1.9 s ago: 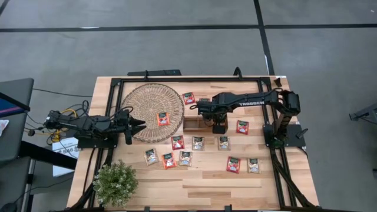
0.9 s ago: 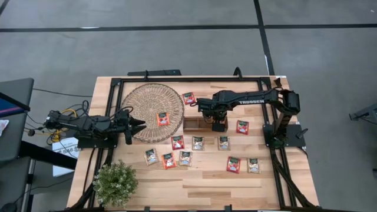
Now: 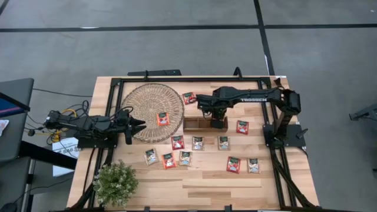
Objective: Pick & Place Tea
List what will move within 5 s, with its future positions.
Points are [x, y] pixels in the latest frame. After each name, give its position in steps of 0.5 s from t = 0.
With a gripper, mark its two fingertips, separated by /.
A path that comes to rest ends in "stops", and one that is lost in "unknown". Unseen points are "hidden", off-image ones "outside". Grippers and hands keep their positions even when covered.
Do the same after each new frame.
robot's left gripper: [146, 123]/[147, 127] [147, 122]/[147, 126] [144, 119]/[142, 123] [154, 133]/[152, 137] [164, 134]/[164, 138] [167, 135]/[167, 138] [168, 142]/[169, 147] [165, 150]/[166, 154] [166, 148]/[168, 152] [165, 151]/[167, 155] [166, 151]/[167, 155]
robot's right gripper: [217, 115]/[217, 111] [222, 98]/[224, 94] [230, 93]/[231, 89] [224, 96]/[225, 92] [229, 106]/[230, 103] [239, 112]/[240, 109] stops

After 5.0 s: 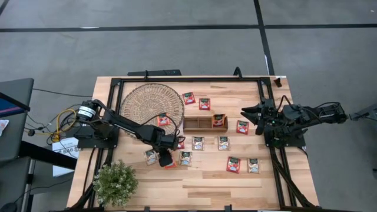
orange tea bag: [169, 161] [169, 161] [168, 158] [170, 155] [172, 150] [183, 141] [190, 138] [192, 136] stops
robot's left gripper: [166, 151]/[167, 155] [166, 150]/[167, 153] [167, 151]/[167, 151] [169, 150]/[169, 150] [168, 145]/[168, 145] [184, 134]/[184, 134] [187, 133]/[187, 133] stops
robot's right gripper: [241, 113]/[241, 110] [241, 113]/[241, 110] [241, 113]/[241, 110] [241, 113]/[241, 110] [241, 111]/[241, 109] [222, 124]/[222, 121] [202, 131]/[202, 126] [195, 135]/[195, 128] [193, 136]/[193, 129] [192, 134]/[192, 131] [192, 131]/[192, 131]

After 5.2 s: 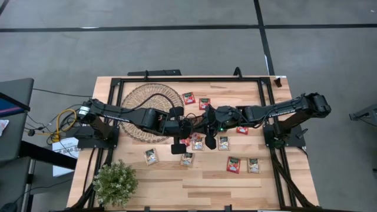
orange tea bag: [194, 134] [196, 130] [211, 122] [216, 120] stops
robot's left gripper: [189, 131]/[189, 131] [188, 125]/[189, 130] [179, 117]/[180, 124] [176, 117]/[178, 124] [174, 116]/[176, 123] [175, 116]/[177, 123] [175, 116]/[176, 123] [173, 110]/[175, 116] [168, 107]/[171, 112] [163, 107]/[165, 112] [162, 108]/[165, 113]
robot's right gripper: [192, 130]/[192, 130] [194, 126]/[194, 126] [212, 119]/[212, 119] [220, 117]/[220, 117] [221, 115]/[221, 115] [221, 114]/[221, 114] [220, 114]/[223, 112] [221, 108]/[223, 106] [230, 103]/[232, 100] [235, 104]/[237, 101] [241, 104]/[242, 101]

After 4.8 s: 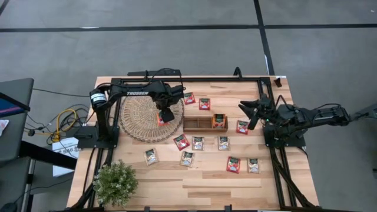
robot's left gripper: [162, 108]/[164, 113] [162, 109]/[164, 115] [163, 111]/[165, 116] [164, 111]/[164, 112] [164, 111]/[164, 111] [163, 109]/[163, 109] [163, 107]/[163, 107] [166, 105]/[166, 105] [161, 107]/[162, 109] [164, 106]/[166, 111] [162, 107]/[165, 112]

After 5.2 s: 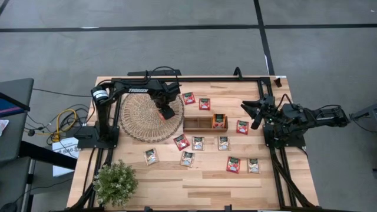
orange tea bag: [164, 114] hidden hidden hidden hidden [202, 101] stops
robot's left gripper: [163, 108]/[165, 112] [162, 109]/[163, 109] [164, 106]/[164, 106] [186, 96]/[186, 96] [203, 94]/[203, 94] [200, 97]/[200, 97] [198, 98]/[198, 98] [199, 98]/[199, 98] [199, 98]/[199, 98] [200, 99]/[200, 99] [196, 92]/[197, 97]
robot's right gripper: [241, 105]/[242, 102] [241, 105]/[242, 102] [241, 105]/[242, 102] [232, 108]/[233, 106] [214, 106]/[216, 101] [203, 100]/[206, 93] [200, 100]/[203, 93] [201, 100]/[202, 95] [201, 98]/[201, 97] stops

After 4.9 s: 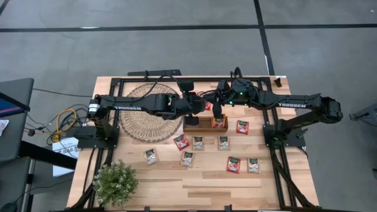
orange tea bag: [203, 100] [207, 103] [215, 112] [219, 117] [219, 119] stops
robot's left gripper: [199, 95]/[199, 99] [181, 94]/[182, 100] [175, 94]/[178, 99] [174, 98]/[177, 102] [175, 97]/[177, 102] [175, 97]/[177, 102] [175, 97]/[177, 102] [176, 97]/[178, 102] [178, 93]/[181, 98] [173, 86]/[177, 89] [176, 84]/[180, 88]
robot's right gripper: [202, 97]/[202, 97] [204, 98]/[204, 98] [218, 110]/[218, 110] [222, 115]/[222, 115] [220, 116]/[220, 116] [219, 116]/[219, 116] [218, 115]/[221, 113] [219, 103]/[221, 101] [219, 95]/[221, 91] [214, 88]/[216, 84] [216, 89]/[217, 85]

